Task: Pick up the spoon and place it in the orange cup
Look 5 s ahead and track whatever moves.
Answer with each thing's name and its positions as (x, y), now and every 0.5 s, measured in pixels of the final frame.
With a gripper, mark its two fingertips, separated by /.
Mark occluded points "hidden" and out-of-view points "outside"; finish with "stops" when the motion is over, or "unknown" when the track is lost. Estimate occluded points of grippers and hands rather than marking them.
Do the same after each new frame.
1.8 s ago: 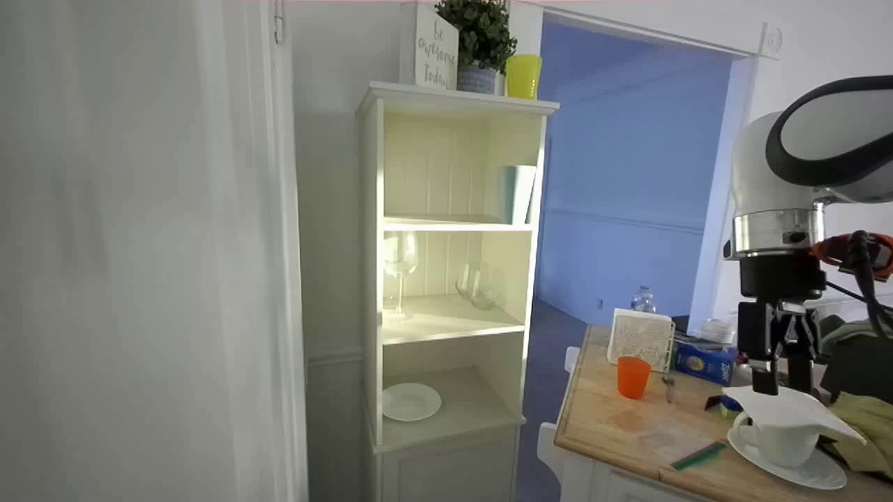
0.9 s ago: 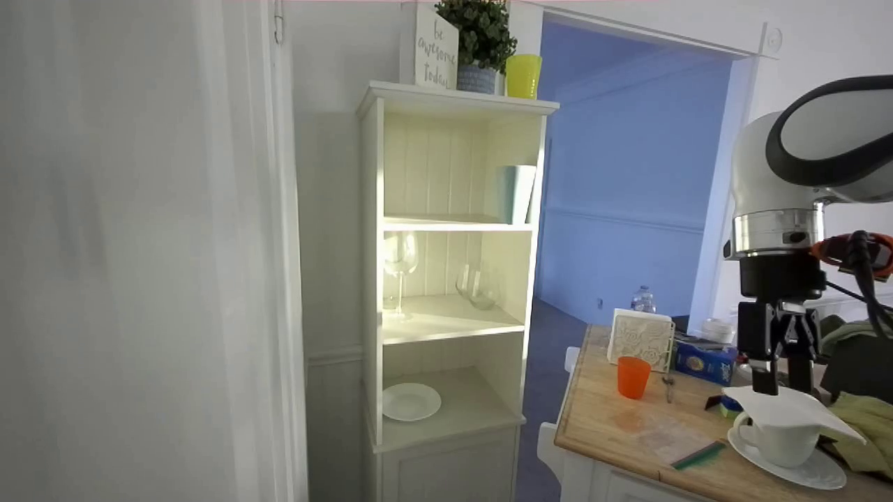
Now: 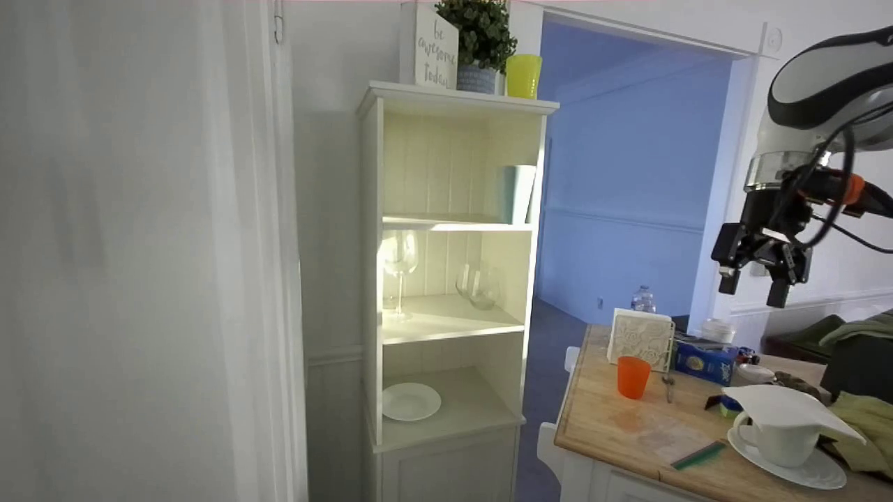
gripper: (774, 306)/(728, 294) (727, 322)/(680, 309) (718, 348)/(674, 336) (719, 364)/(676, 352) (714, 365)/(672, 353) (708, 367)/(668, 355) (703, 387)/(664, 374) (694, 392)/(657, 380) (689, 392)/(660, 382) (683, 392)/(657, 383) (674, 390)/(657, 385)

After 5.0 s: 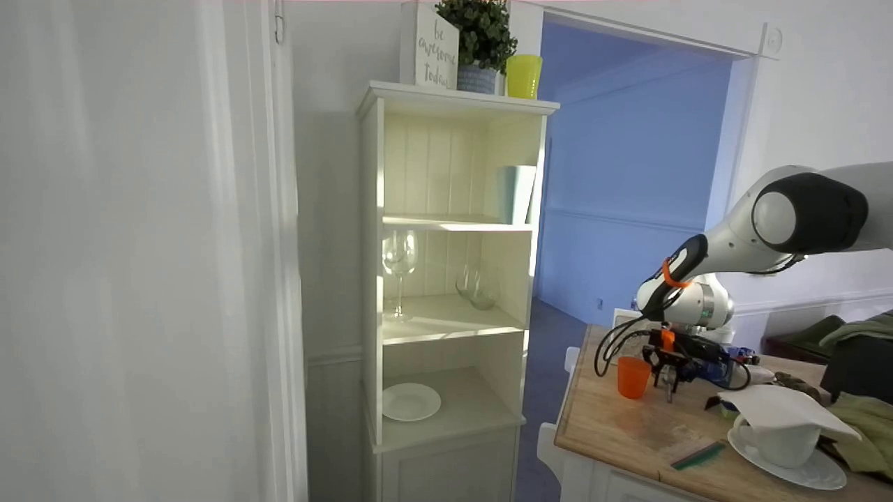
small metal spoon: (668, 388) (667, 389) (694, 367) (702, 349) (656, 347) (641, 353) (638, 358) (636, 362) (635, 366) stops
gripper: (674, 390)/(657, 385) (669, 389)/(665, 388) (694, 367)/(690, 366) (713, 351)/(710, 351) (664, 344)/(661, 343) (644, 351)/(641, 350) (647, 354)/(644, 353) (639, 360)/(636, 359) stops

